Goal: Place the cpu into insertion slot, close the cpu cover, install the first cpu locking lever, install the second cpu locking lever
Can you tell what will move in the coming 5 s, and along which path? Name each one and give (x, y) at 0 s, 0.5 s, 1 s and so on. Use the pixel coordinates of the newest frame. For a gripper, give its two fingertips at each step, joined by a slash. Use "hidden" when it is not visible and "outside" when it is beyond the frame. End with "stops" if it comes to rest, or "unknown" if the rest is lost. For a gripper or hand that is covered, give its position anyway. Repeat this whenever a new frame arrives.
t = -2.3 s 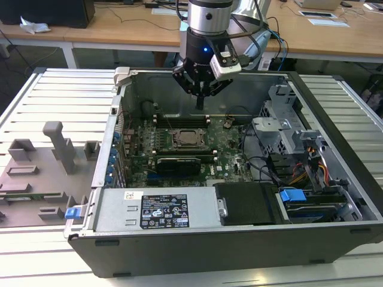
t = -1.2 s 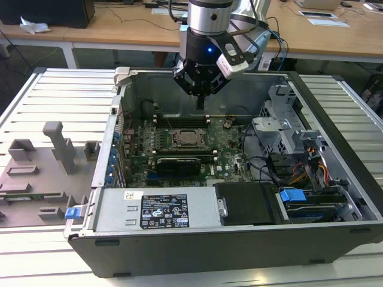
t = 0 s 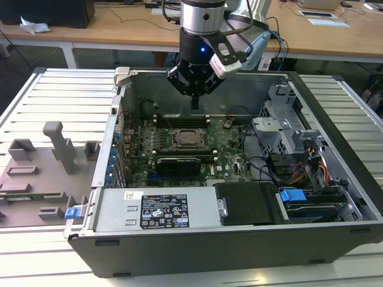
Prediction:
gripper: (193, 109)/(193, 109) (188, 109)/(188, 109) (185, 109)/(185, 109) (182, 109)/(182, 109) (180, 109)/(180, 109) (178, 110)/(178, 110) (174, 111)/(174, 111) (168, 111)/(168, 111) (165, 112)/(164, 112) (160, 112)/(160, 112) (156, 112)/(156, 112)

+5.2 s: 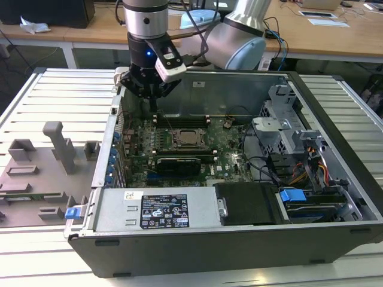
metal cpu locking lever: (167, 120) (167, 120) (167, 120) (167, 120) (168, 119) (170, 119) (172, 119) (174, 119) (176, 119) (179, 121) (182, 122)
gripper: (154, 112)/(154, 112) (152, 112)/(152, 112) (153, 113)/(152, 113) (157, 112)/(157, 112) (161, 112)/(161, 112) (165, 112)/(165, 112) (169, 112)/(169, 112) (171, 112)/(171, 112) (173, 112)/(173, 112) stops

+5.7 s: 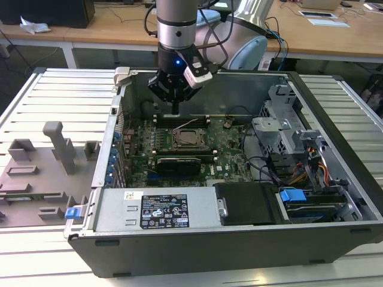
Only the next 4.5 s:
gripper: (175, 114)/(175, 114) (175, 115)/(175, 115) (176, 116)/(175, 116) (176, 118)/(175, 118) (176, 121)/(176, 121) (178, 124)/(178, 124) (184, 125)/(183, 125) (188, 126)/(187, 126) (190, 127)/(190, 127) (192, 128)/(191, 128)

